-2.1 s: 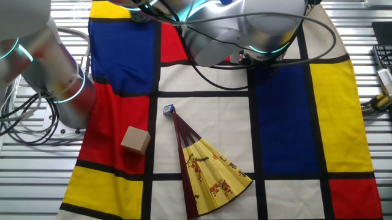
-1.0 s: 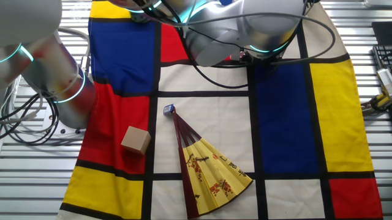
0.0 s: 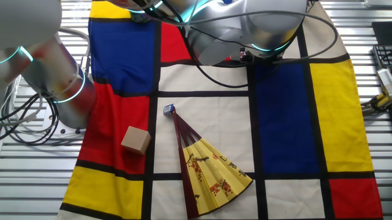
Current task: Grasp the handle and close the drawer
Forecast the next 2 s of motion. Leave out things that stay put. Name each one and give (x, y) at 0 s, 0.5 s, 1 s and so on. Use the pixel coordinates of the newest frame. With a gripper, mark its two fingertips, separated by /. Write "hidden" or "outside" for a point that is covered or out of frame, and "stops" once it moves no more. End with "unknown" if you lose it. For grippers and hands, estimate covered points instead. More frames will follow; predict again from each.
robot gripper: (247, 48)/(271, 48) (247, 49)/(271, 49) (247, 57)/(270, 57) (245, 68)/(268, 68) (244, 72)/(267, 72)

